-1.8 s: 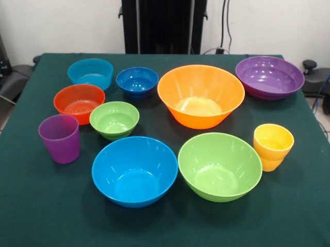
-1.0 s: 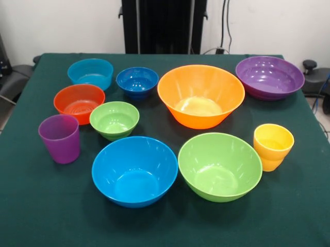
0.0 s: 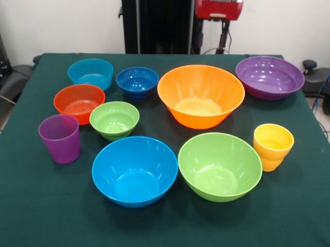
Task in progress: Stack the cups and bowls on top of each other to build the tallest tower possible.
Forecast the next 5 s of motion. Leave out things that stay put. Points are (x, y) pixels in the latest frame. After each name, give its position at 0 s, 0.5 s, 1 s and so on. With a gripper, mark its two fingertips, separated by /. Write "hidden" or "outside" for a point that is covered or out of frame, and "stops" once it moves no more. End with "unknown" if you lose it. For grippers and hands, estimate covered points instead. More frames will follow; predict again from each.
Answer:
large orange bowl: (201, 96) (201, 96) (201, 100) (201, 102) (202, 104) stops
gripper: (222, 47)/(205, 46) (209, 62)/(193, 61) (198, 69)/(182, 69) (197, 70)/(182, 70) (199, 66)/(183, 66) (201, 58)/(183, 58) (195, 57)/(176, 57) (181, 61)/(160, 60) (169, 71)/(147, 70) (161, 89)/(138, 88) (157, 105)/(134, 106)

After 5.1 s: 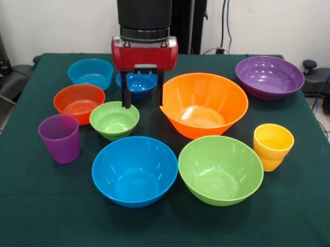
small green bowl: (114, 121) (114, 121) (114, 121) (114, 121) (114, 121) (114, 121) (112, 122) (114, 126) (110, 128) (104, 122) (99, 111)
gripper: (157, 108)/(134, 108) (155, 116)/(134, 117) (150, 120)/(130, 122) (144, 123)/(125, 125) (147, 125)/(129, 127) (153, 127)/(136, 130) (153, 127)/(136, 130) (143, 128)/(142, 128) (138, 126)/(138, 126) (133, 121)/(133, 121) (127, 105)/(127, 105)

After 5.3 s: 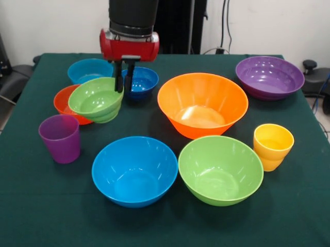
small green bowl: (97, 100) (104, 80) (117, 62) (127, 51) (129, 49) (132, 55) (135, 64) (131, 67) (136, 79) (138, 81) (138, 81)
gripper: (126, 94)/(126, 94) (134, 73)/(134, 73) (145, 56)/(145, 56) (153, 47)/(153, 47) (154, 46)/(154, 46) (157, 51)/(157, 51) (159, 61)/(159, 61) (154, 65)/(154, 65) (152, 64)/(150, 64) (157, 66)/(143, 63) (156, 66)/(141, 63)

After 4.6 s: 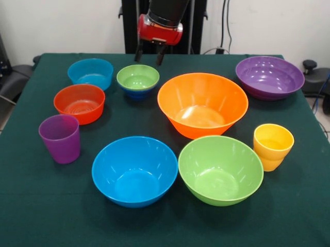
gripper: (157, 66)/(142, 63) (156, 65)/(141, 62) (153, 61)/(136, 57) (150, 58)/(132, 53) (149, 63)/(130, 59) (145, 70)/(125, 65) (141, 74)/(121, 69) (132, 81)/(112, 77) (124, 89)/(105, 85) (121, 94)/(102, 91) (122, 100)/(104, 98)

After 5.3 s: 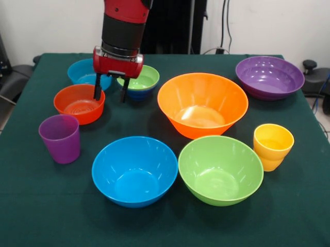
red bowl: (79, 104) (79, 104) (79, 104) (79, 104) (80, 103) (80, 102) (80, 102) (71, 100) (63, 89) (72, 69) (110, 61)
gripper: (121, 103)/(104, 101) (121, 106)/(104, 104) (119, 108)/(102, 106) (116, 108)/(100, 106) (115, 107)/(98, 105) (107, 107)/(107, 107) (107, 107)/(107, 107) (101, 107)/(101, 107) (95, 96)/(95, 96) (104, 78)/(104, 78) (136, 69)/(136, 69)

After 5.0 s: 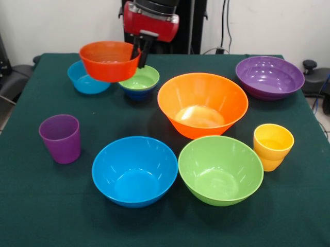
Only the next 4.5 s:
red bowl: (110, 61) (128, 57) (124, 59) (121, 65) (126, 69) (127, 67) (128, 64) (134, 64) (140, 67) (140, 69)
gripper: (136, 69)/(136, 69) (155, 63)/(155, 63) (147, 64)/(147, 64) (144, 70)/(144, 70) (149, 75)/(149, 75) (151, 73)/(151, 73) (151, 69)/(151, 69) (156, 69)/(156, 69) (164, 73)/(164, 73) (162, 74)/(162, 74)

